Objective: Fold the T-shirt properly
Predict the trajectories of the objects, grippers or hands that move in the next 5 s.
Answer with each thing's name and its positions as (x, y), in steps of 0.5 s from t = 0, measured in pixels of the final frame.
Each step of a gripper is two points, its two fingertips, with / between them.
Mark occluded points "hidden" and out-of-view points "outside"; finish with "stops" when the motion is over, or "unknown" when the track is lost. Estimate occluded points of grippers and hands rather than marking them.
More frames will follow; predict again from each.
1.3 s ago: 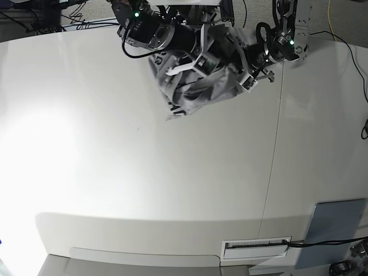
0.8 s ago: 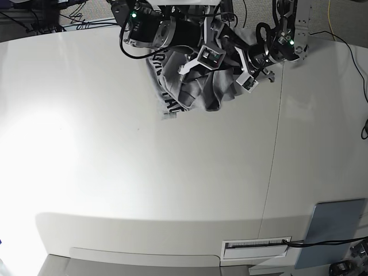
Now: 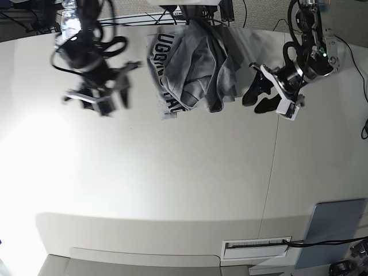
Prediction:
grey printed T-shirt: (194, 69) (192, 69) (197, 71) (219, 74) (232, 75) (231, 75) (232, 75) (238, 75) stops
robot's left gripper: (256, 113)/(245, 106) (215, 101)/(205, 90) (221, 104)/(219, 103) (266, 110)/(265, 109) (291, 99)/(274, 92) (287, 66)/(273, 58) (259, 52)/(247, 42) (265, 49)/(264, 48) (308, 43)/(298, 37) (289, 66)/(289, 66) (270, 54)/(269, 54)
robot's right gripper: (131, 100)/(116, 108) (78, 89)/(63, 93) (78, 88)/(63, 92) (78, 90)/(63, 94) (82, 90)/(67, 95) (83, 91)/(68, 95) (83, 91)/(68, 96) (83, 91)/(68, 96) (84, 91)/(69, 96) (110, 101)/(105, 103) (174, 114)/(173, 114)

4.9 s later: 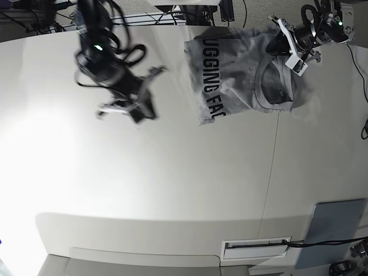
grey printed T-shirt: (239, 74) (239, 74) (229, 87) (226, 95) (226, 95) (224, 96) (223, 98) (221, 100) stops
robot's left gripper: (269, 54)/(268, 54) (275, 51)/(274, 50) (272, 82)/(271, 82) (277, 113)/(276, 112) (282, 74)/(281, 74) (263, 95)/(263, 95) (244, 130)/(243, 130) (251, 137)/(250, 137) (285, 123)/(284, 123) (315, 45)/(314, 45) outside
robot's right gripper: (157, 111)/(156, 111) (208, 118)/(208, 118) (168, 118)/(167, 118) (152, 108)/(152, 108) (165, 122)/(165, 123) (174, 101)/(174, 101) (181, 74)/(181, 74) (177, 79)/(176, 79) (108, 86)/(107, 86) (77, 22)/(77, 22) outside

